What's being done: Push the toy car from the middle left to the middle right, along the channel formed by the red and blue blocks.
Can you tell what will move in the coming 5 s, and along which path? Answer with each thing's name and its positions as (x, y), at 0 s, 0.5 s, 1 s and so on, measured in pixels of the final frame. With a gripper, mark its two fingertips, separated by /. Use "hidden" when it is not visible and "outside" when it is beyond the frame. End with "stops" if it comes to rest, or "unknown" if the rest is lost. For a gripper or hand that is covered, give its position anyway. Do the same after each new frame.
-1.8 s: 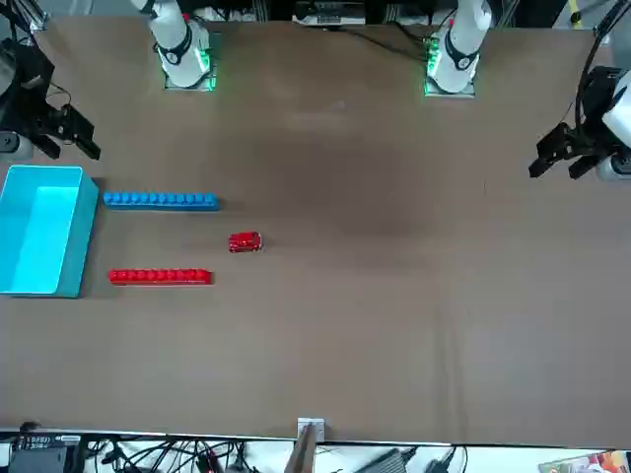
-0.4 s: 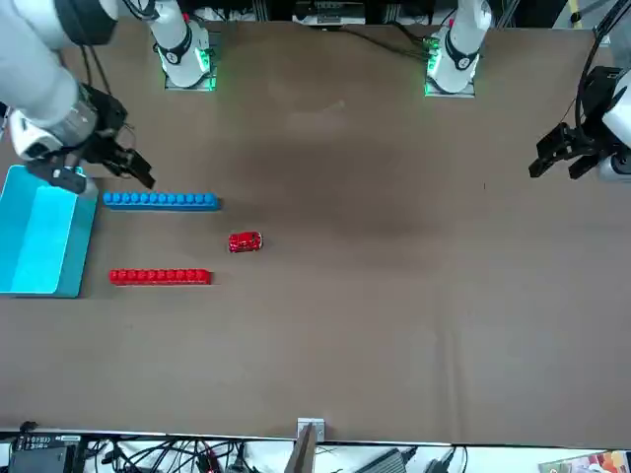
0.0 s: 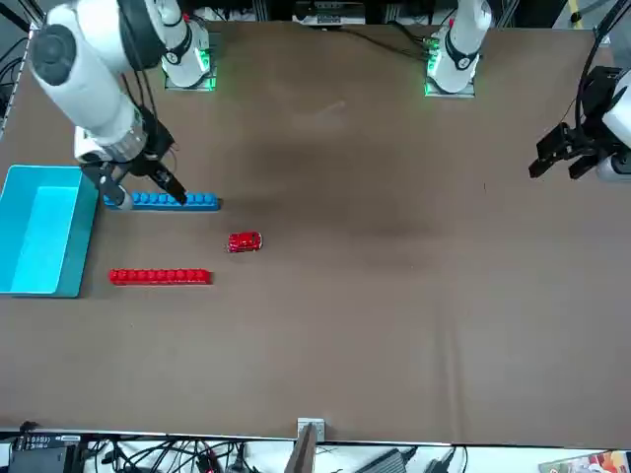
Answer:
left gripper: (185, 202)/(182, 203) (208, 212)/(204, 213) (230, 221)/(224, 222) (228, 237)/(223, 238) (227, 248)/(222, 249) (227, 251)/(222, 251) (228, 253)/(223, 253) (230, 253)/(225, 253) (231, 254)/(226, 254) (234, 253)/(229, 253) (239, 251)/(234, 251)

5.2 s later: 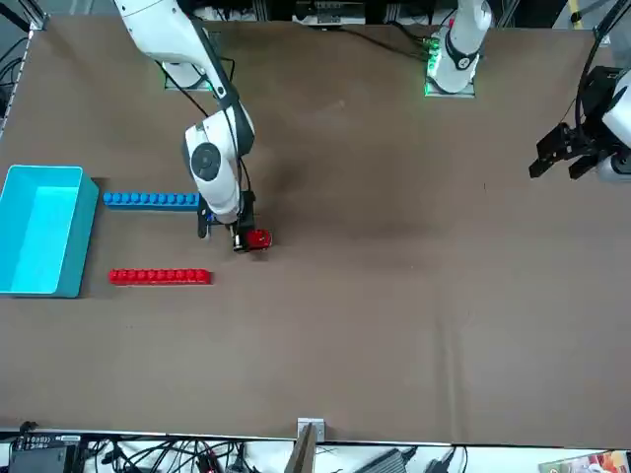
red toy car: (255, 239) (261, 239) (264, 239) (265, 239) (267, 239) (268, 239) (271, 239) (273, 239) (272, 239) (249, 241) (213, 243)
left gripper: (242, 251)/(237, 251) (247, 251)/(242, 251) (251, 251)/(246, 251) (252, 250)/(247, 250) (253, 250)/(248, 250) (255, 250)/(250, 250) (257, 250)/(252, 250) (260, 250)/(255, 250) (262, 252)/(257, 252) (258, 255)/(253, 255) (252, 256)/(247, 256)

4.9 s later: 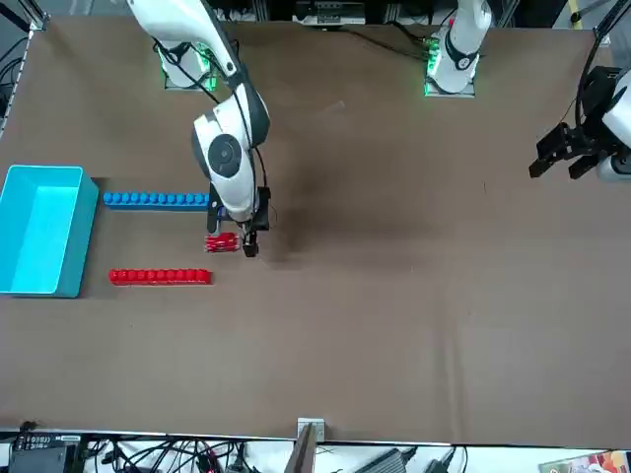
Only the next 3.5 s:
red toy car: (222, 242) (168, 245) (116, 249) (108, 250) stops
left gripper: (253, 256)/(248, 256) (245, 252)/(240, 252) (219, 247)/(214, 248) (189, 232)/(185, 233) (148, 202)/(143, 203) (112, 176)/(72, 179) (100, 164)/(58, 168) (95, 155)/(52, 160)

